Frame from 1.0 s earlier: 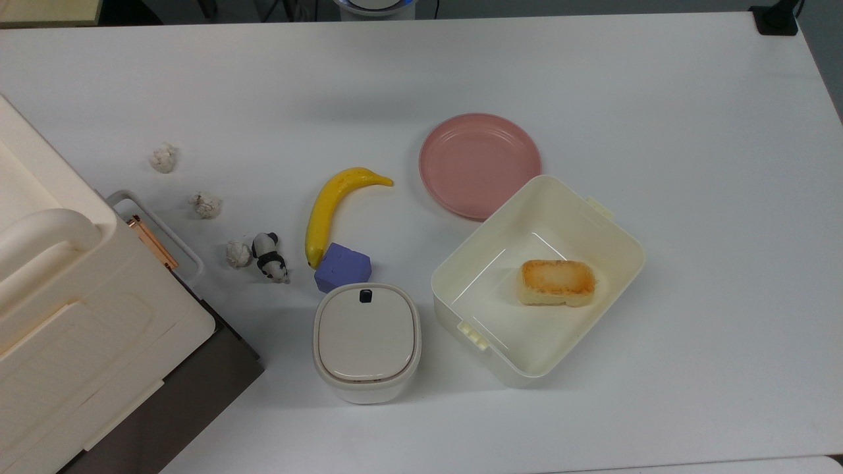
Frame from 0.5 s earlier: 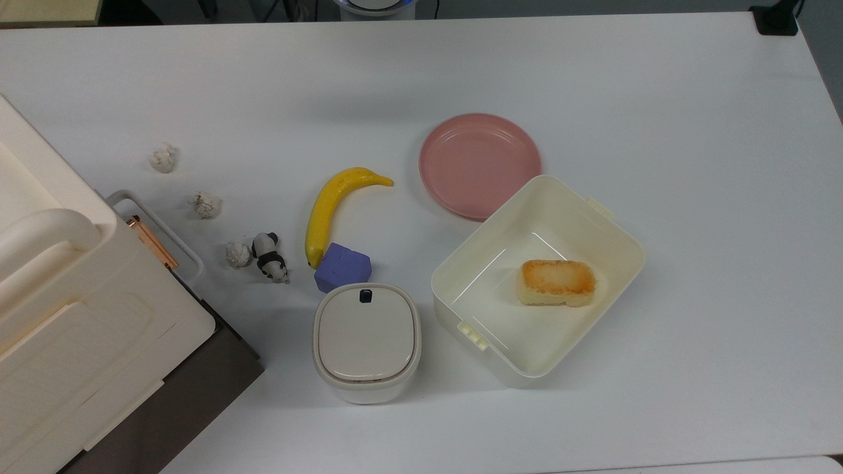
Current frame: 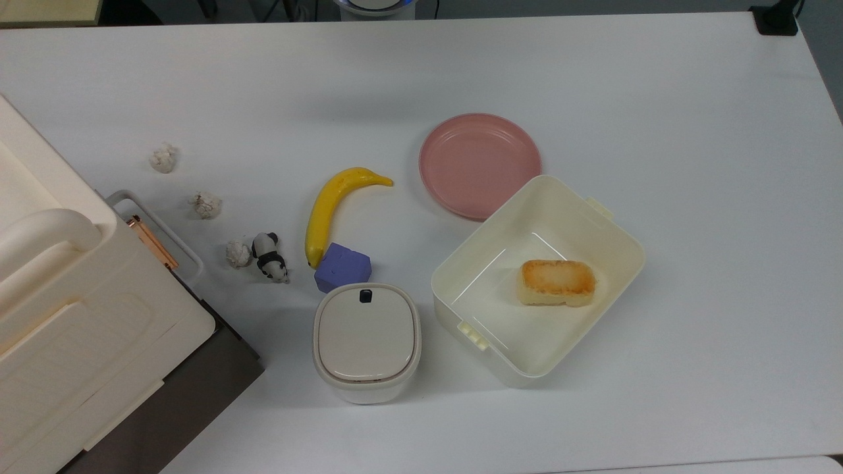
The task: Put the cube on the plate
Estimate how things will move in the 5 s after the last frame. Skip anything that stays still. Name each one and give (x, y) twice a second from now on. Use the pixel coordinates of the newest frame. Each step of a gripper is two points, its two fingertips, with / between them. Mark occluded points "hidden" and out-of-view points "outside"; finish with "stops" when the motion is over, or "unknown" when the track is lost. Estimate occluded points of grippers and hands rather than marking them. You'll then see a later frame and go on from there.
gripper: (208, 10)/(286, 11) (207, 12)/(286, 13) (203, 33)/(283, 34) (223, 76)/(301, 74) (265, 129)/(338, 124) (283, 141)/(353, 134) (293, 155)/(361, 146) (288, 194)/(355, 187) (285, 214)/(350, 208) (306, 241)/(368, 243) (308, 245)/(368, 254)

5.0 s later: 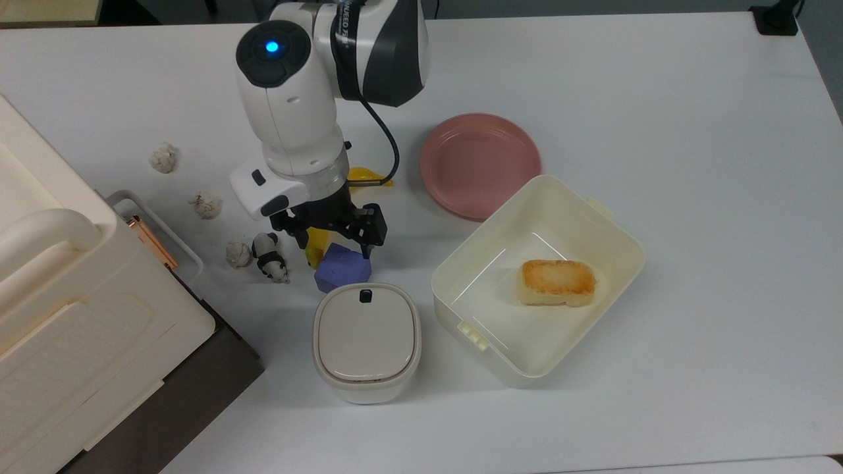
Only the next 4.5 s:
purple cube: (342, 269) (342, 269) (342, 274) (334, 248) (352, 205) (393, 172) (423, 149) (445, 140) (478, 141) (491, 142)
gripper: (306, 245)/(367, 254) (326, 259)/(384, 269) (335, 269)/(372, 277) (321, 246)/(357, 250) (322, 189)/(361, 187) (380, 167)/(417, 161) (405, 145)/(439, 134) (420, 139)/(460, 124) (414, 139)/(470, 120) (364, 119)/(429, 108)

